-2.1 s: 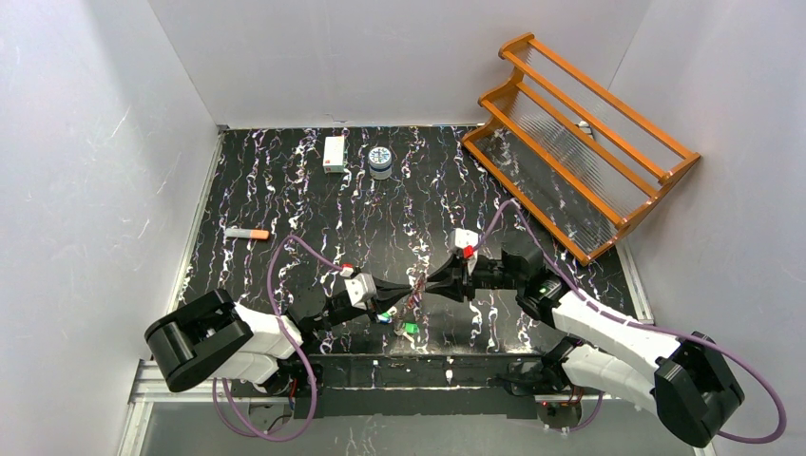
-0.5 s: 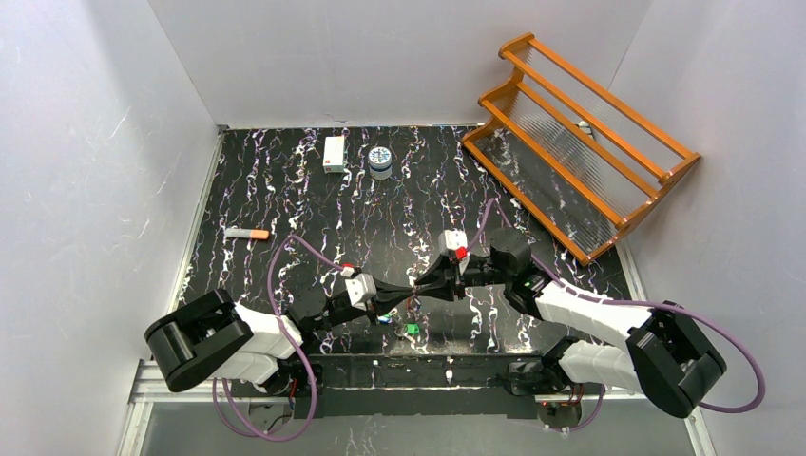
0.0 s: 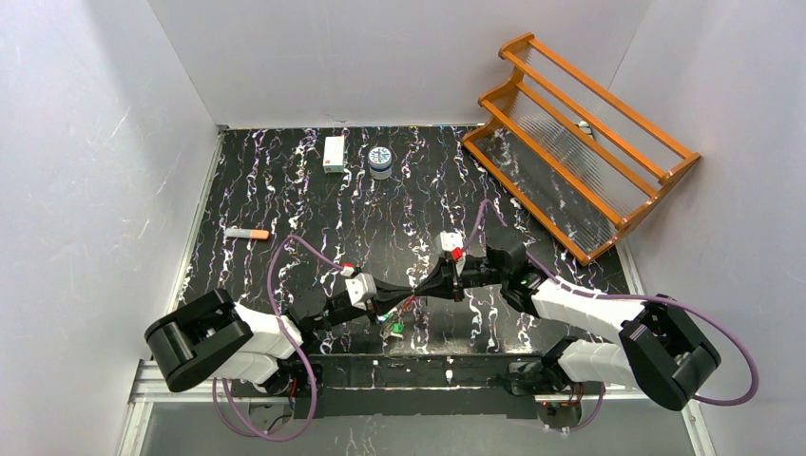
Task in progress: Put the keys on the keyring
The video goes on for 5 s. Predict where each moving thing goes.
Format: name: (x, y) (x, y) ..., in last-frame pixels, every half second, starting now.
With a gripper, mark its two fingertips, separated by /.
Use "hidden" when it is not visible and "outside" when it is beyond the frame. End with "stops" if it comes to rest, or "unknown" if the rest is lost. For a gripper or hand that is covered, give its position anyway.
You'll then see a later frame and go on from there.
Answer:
robot's left gripper: (413, 291)/(413, 291) (409, 279)/(412, 286) (415, 277)/(418, 285) (427, 292)/(428, 297) (430, 296)/(430, 296) (417, 291)/(417, 291) (419, 291)/(419, 291) (419, 291)/(419, 291) (418, 292)/(418, 292) (418, 290)/(418, 290) (421, 278)/(421, 278)
robot's right gripper: (414, 291)/(414, 291) (418, 283)/(418, 283) (426, 292)/(426, 292) (428, 296)/(428, 296) (428, 297)/(429, 292) (428, 295)/(432, 281) (424, 294)/(425, 282) (424, 294)/(424, 292) (421, 297)/(421, 297) (423, 301)/(425, 286) (432, 292)/(445, 258)

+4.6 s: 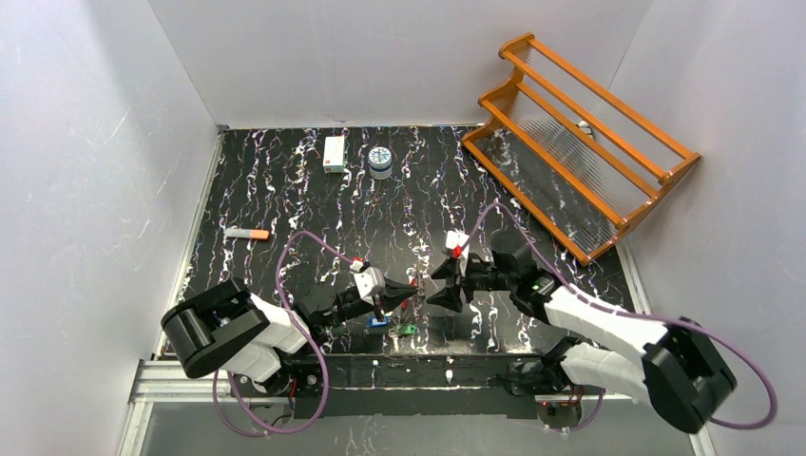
large keyring with tagged keys: (403, 309) (411, 302) (418, 297) (421, 295) (421, 292) (421, 290) (421, 289) (424, 288) (428, 284) (431, 281) (435, 272)
robot's left gripper: (418, 289)/(418, 289) (428, 269)/(428, 269) (444, 266)/(444, 266) (436, 272)/(436, 272) (417, 256)/(428, 265) (405, 269)/(415, 273) (408, 302)/(410, 304) (406, 306)/(407, 307) (410, 299)/(410, 299) (404, 266)/(404, 266) (424, 243)/(424, 244)
robot's right gripper: (426, 300)/(431, 276) (433, 290)/(448, 258) (443, 257)/(471, 238) (438, 252)/(469, 243) (437, 260)/(466, 257) (419, 248)/(436, 243) (415, 248)/(423, 245) (421, 256)/(425, 255) (435, 258)/(437, 258) (453, 279)/(454, 279) (447, 305)/(448, 305)

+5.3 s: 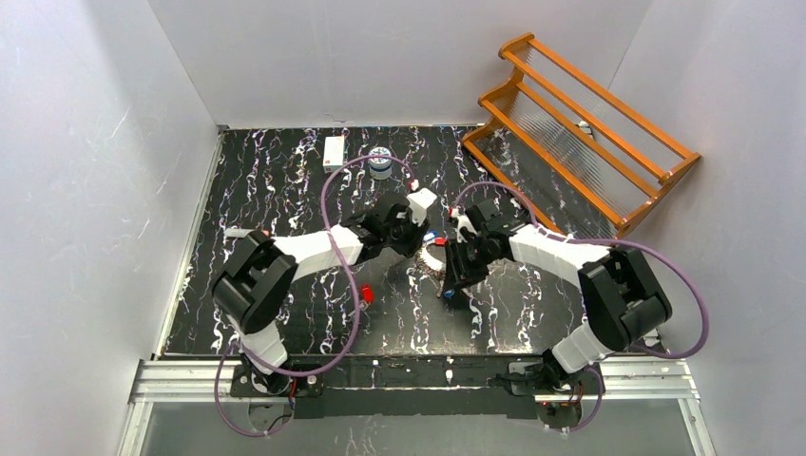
large keyring with tagged keys: (437, 262) (442, 261) (443, 261) (430, 288) stops
robot's left gripper: (414, 239)/(421, 244) (393, 246)/(407, 250) (389, 256)/(399, 257) (391, 255)/(398, 257) (393, 264)/(399, 266) (398, 285)/(403, 286) (399, 288)/(404, 289) stops
robot's right gripper: (443, 289)/(454, 288) (454, 253)/(475, 253) (452, 264)/(460, 264) (418, 296)/(428, 296) (419, 282)/(428, 280) (417, 288)/(423, 285) (414, 292)/(417, 291) (413, 296)/(415, 296) (413, 301)/(415, 300) (411, 302)/(415, 300) (413, 291)/(422, 282)

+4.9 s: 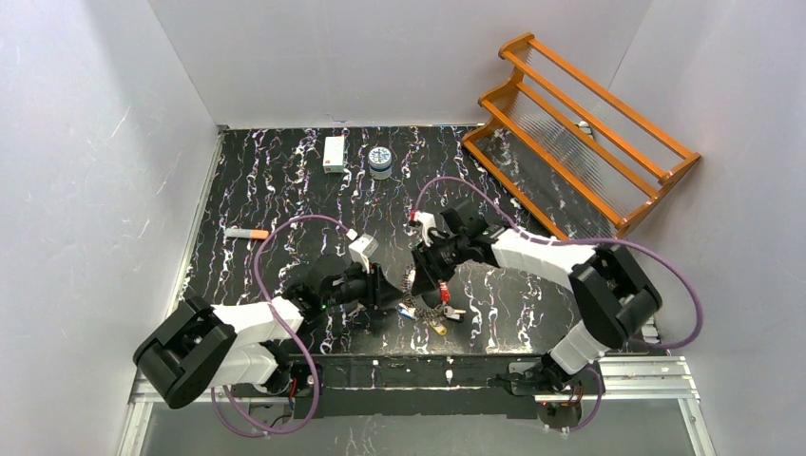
robot's left gripper: (399, 291)/(403, 293) (409, 302)/(412, 307) (406, 301)/(408, 306) (409, 306)/(411, 312) (412, 306)/(414, 310) (414, 306)/(414, 306) (413, 294)/(413, 294) (409, 287)/(409, 287) stops
robot's right gripper: (411, 292)/(420, 284) (417, 278)/(427, 265) (418, 276)/(429, 263) (418, 276)/(429, 263) (419, 277)/(430, 265) (419, 278)/(430, 265) (419, 277)/(429, 258) (422, 295)/(424, 272) (417, 297)/(416, 283) (410, 291)/(410, 282) (408, 287)/(408, 287)

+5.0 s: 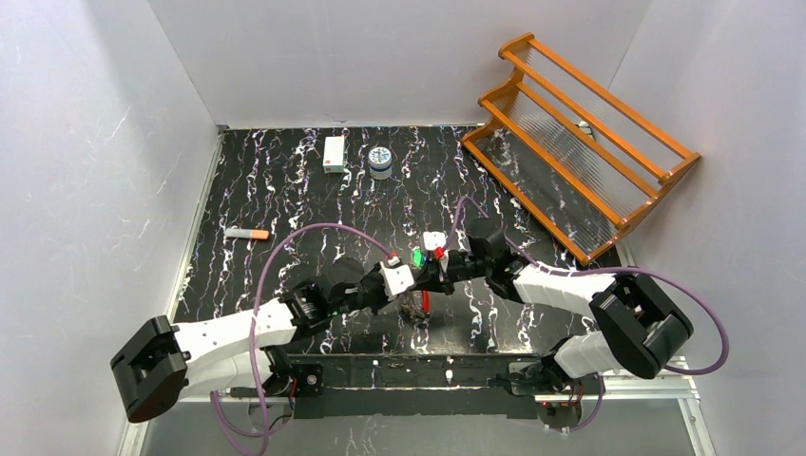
large keyring with tagged keys: (417, 288) (418, 293) (417, 298) (414, 302) (415, 303) (415, 305) (415, 305) (414, 305) (412, 302) (410, 299) (386, 269)
robot's left gripper: (408, 287)/(408, 287) (395, 271)/(402, 281) (401, 289)/(404, 296) (406, 292)/(408, 296) (409, 292)/(411, 297) (411, 291)/(413, 295) (411, 291)/(413, 295) (413, 293)/(413, 293) (410, 288)/(410, 288) (405, 280)/(405, 280) (404, 257)/(404, 257)
robot's right gripper: (408, 287)/(408, 287) (414, 286)/(414, 286) (417, 292)/(417, 292) (415, 291)/(415, 291) (415, 291)/(415, 291) (415, 293)/(415, 293) (415, 293)/(415, 293) (415, 293)/(415, 293) (419, 299)/(419, 262) (420, 295)/(423, 255) (413, 258)/(429, 227)

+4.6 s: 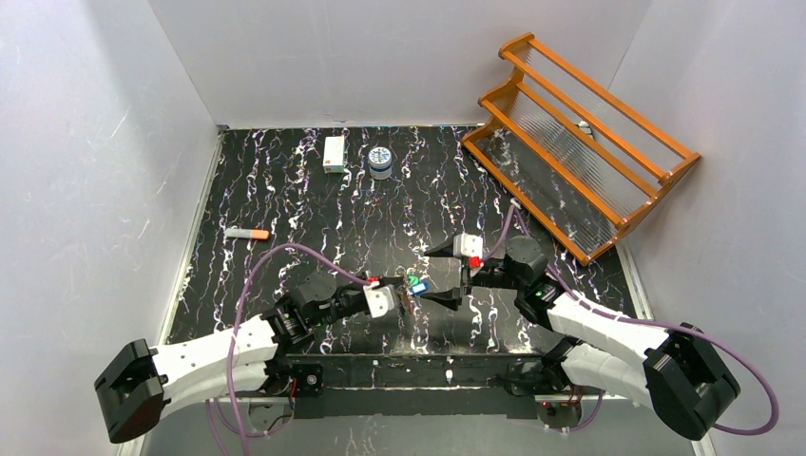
large keyring with tagged keys: (409, 299) (378, 258) (347, 224) (324, 215) (320, 224) (333, 229) (359, 242) (380, 259) (396, 270) (394, 266) (377, 260)
key with red tag: hidden hidden (364, 299) (364, 299) (364, 303) (384, 289) (421, 266) (424, 268) (422, 268) (407, 254) (414, 263)
robot's left gripper: (404, 278)/(404, 278) (393, 243)/(393, 243) (338, 199)/(338, 199) (312, 195)/(312, 195) (312, 206)/(312, 206) (323, 211)/(323, 211) (350, 222)/(350, 222) (385, 245)/(385, 245) (397, 255)/(397, 255) (389, 252)/(389, 252) (367, 243)/(367, 243)
robot's right gripper: (420, 293)/(424, 254) (412, 249)/(431, 222) (402, 243)/(423, 227) (371, 283)/(381, 275) (359, 295)/(363, 292) (373, 286)/(373, 286) (417, 258)/(435, 253) (435, 258)/(452, 255) (430, 267)/(439, 268) (416, 253)/(418, 252) (429, 248)/(447, 243)

